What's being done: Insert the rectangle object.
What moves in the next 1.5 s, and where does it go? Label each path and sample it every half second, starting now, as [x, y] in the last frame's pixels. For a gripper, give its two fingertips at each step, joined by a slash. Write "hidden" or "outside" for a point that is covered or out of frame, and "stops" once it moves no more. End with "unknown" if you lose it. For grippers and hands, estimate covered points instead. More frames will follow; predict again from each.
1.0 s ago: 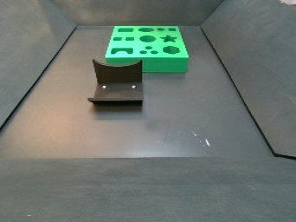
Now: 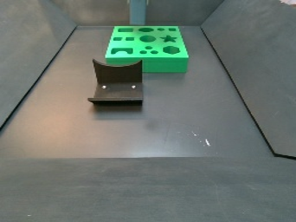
blue rectangular block: [137, 8] [128, 14] [125, 17] [123, 22]
robot gripper: [128, 4]/[148, 5] [119, 10]/[138, 12] [115, 15]/[134, 16] [113, 21]/[132, 22]

